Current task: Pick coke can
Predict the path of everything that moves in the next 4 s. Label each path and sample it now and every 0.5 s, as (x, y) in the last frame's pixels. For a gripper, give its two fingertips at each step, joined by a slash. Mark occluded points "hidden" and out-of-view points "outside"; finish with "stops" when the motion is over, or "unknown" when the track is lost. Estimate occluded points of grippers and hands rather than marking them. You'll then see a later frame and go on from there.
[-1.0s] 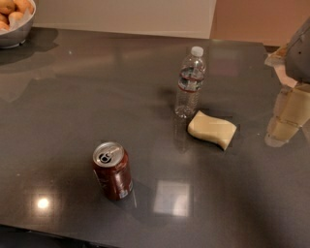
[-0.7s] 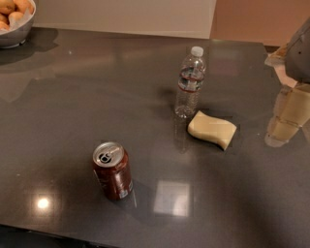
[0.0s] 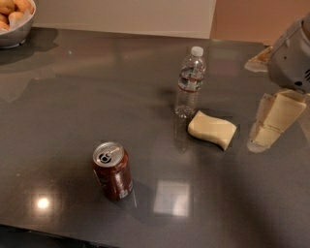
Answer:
red coke can: (113, 171) (113, 171) (113, 171) (113, 171) (113, 171) (112, 173) (110, 177) (118, 161) (133, 137)
robot gripper: (255, 148)/(247, 66) (222, 164)/(214, 79) (189, 179)/(181, 92) (160, 195)/(151, 104) (138, 212)/(130, 117) (118, 216)/(112, 132) (105, 195)/(103, 152) (112, 178)/(114, 135) (128, 152)/(132, 107)

